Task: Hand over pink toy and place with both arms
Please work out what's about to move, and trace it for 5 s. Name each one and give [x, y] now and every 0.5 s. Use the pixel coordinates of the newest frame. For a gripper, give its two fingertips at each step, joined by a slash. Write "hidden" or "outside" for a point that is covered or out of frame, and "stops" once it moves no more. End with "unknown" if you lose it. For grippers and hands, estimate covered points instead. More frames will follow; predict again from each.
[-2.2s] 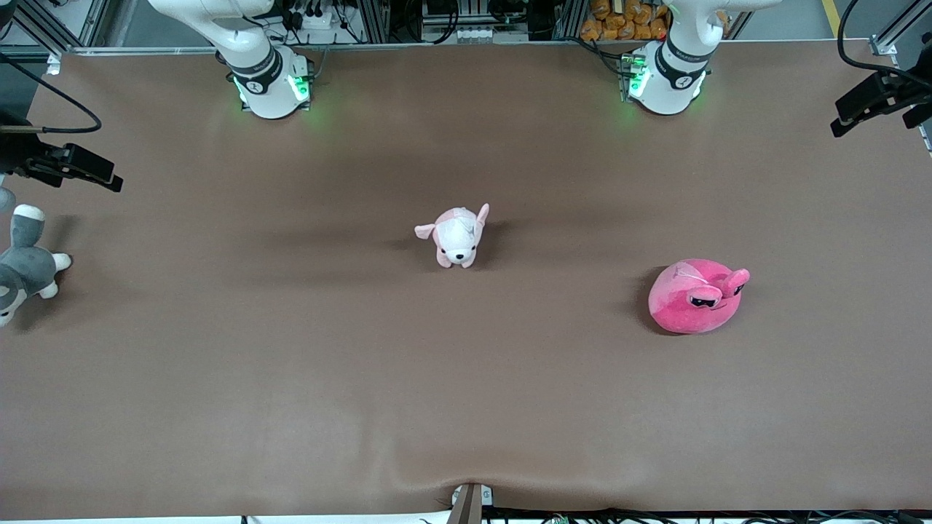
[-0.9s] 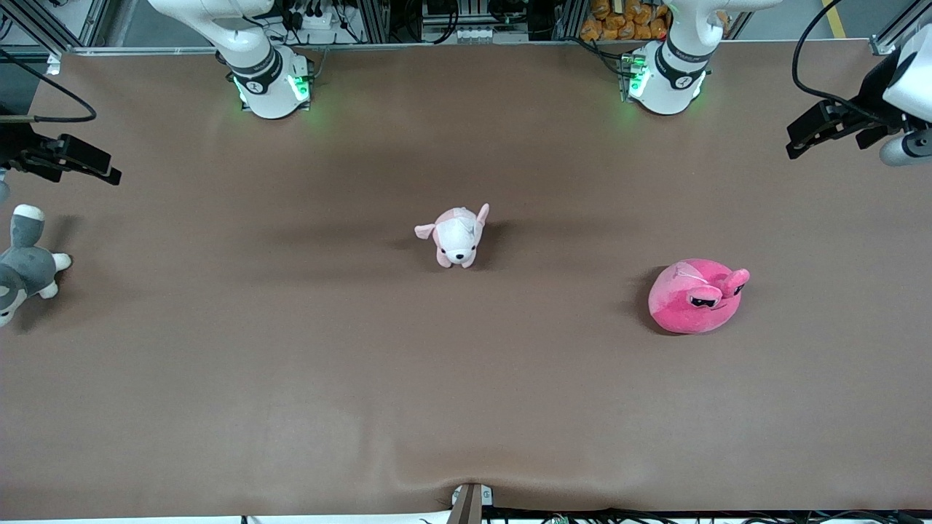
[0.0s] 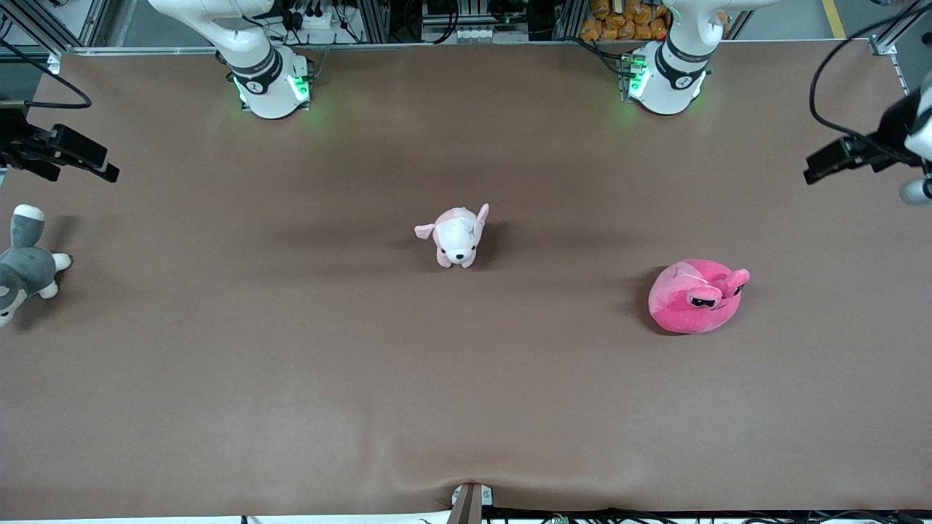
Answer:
pink round plush toy: [695, 295] [695, 295] [695, 295] [695, 295] [695, 295] [695, 295] [695, 295] [696, 297] [688, 283] [666, 263] [577, 226]
robot's left gripper: [814, 183]/[875, 169] [843, 214]/[890, 184] [821, 248]/[827, 199] [792, 269]/[769, 225] [775, 280]/[749, 239] [765, 291]/[739, 252] [743, 295]/[727, 273] [736, 289]/[732, 284] [740, 277]/[737, 271] [698, 245]/[697, 238] [610, 198]/[610, 191]
robot's right gripper: [57, 173]/[112, 175] [59, 175]/[114, 176] [56, 175]/[111, 177] [62, 178]/[117, 179] [68, 180]/[122, 178] [85, 173]/[137, 169] [110, 168]/[161, 153] [129, 178]/[179, 159] [147, 226]/[196, 208] [154, 234]/[199, 214] [167, 234]/[195, 196]

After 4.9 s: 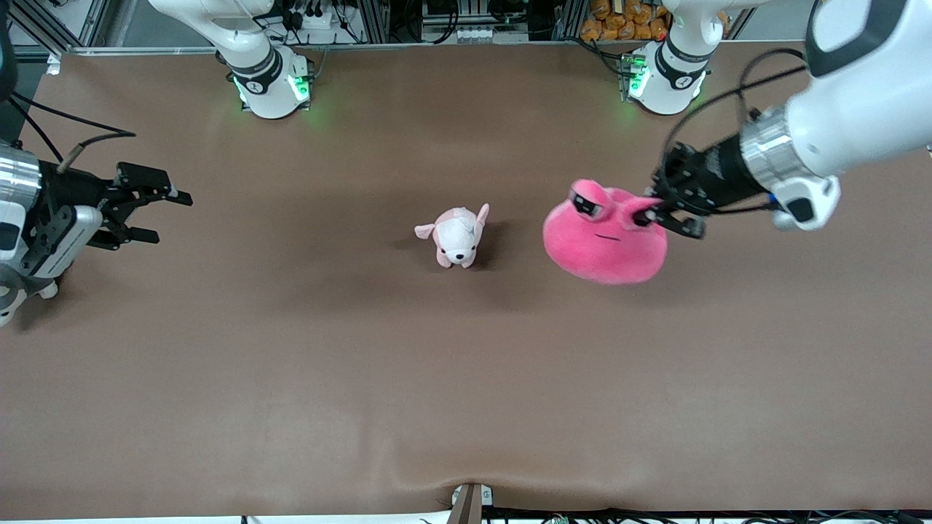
pink round plush toy: [604, 236] [511, 203] [452, 209] [407, 218] [390, 227] [386, 228] [387, 230] [386, 230] [335, 247] [276, 264] [231, 276]
robot's left gripper: [639, 214]/[639, 207] [532, 176]/[532, 169] [461, 182]/[461, 175] [416, 189]/[415, 182] [399, 205]/[398, 198] [393, 202]/[392, 196] [395, 204]/[393, 198] [396, 207]/[394, 198] [455, 232]/[448, 186] [584, 239]/[604, 193] [666, 235]/[709, 206]
robot's right gripper: [157, 235]/[189, 200] [206, 233]/[225, 189] [248, 224]/[263, 181] [296, 209]/[307, 155] [337, 211]/[349, 154] [336, 225]/[349, 169] [342, 216]/[351, 181] [343, 205]/[345, 198] [299, 217]/[301, 211] [229, 244]/[230, 238] [186, 258]/[186, 253]

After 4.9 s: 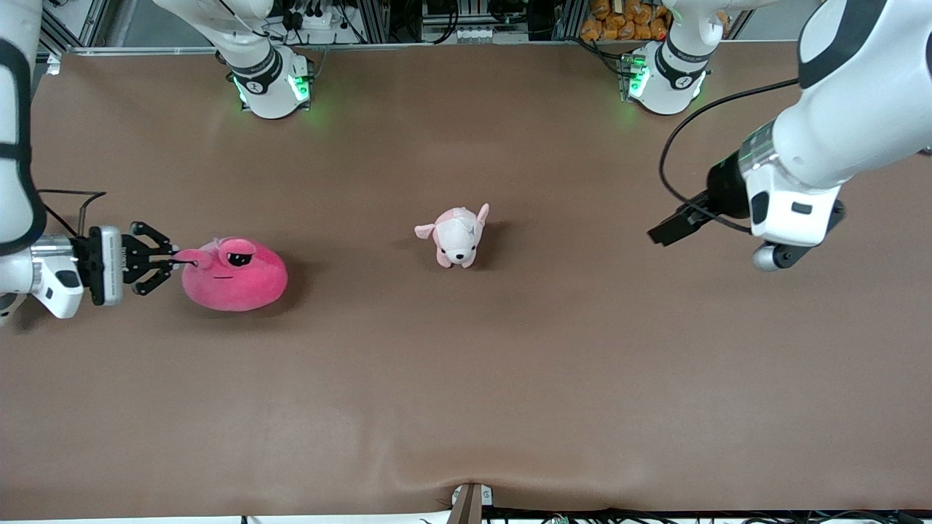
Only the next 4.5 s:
robot's left gripper: [656, 238]/[696, 206] [746, 193]/[808, 181] [777, 157]/[841, 148] [797, 144]/[862, 135] [807, 144]/[871, 134] [830, 134]/[894, 122] [821, 131]/[885, 119] [810, 128]/[875, 117] [802, 126]/[867, 118] [801, 124]/[868, 117]
robot's right gripper: [191, 257]/[191, 252] [179, 268]/[178, 255] [122, 307]/[126, 260] [97, 304]/[113, 256] [58, 264]/[98, 224] [40, 194]/[99, 180] [39, 170]/[96, 174] stops

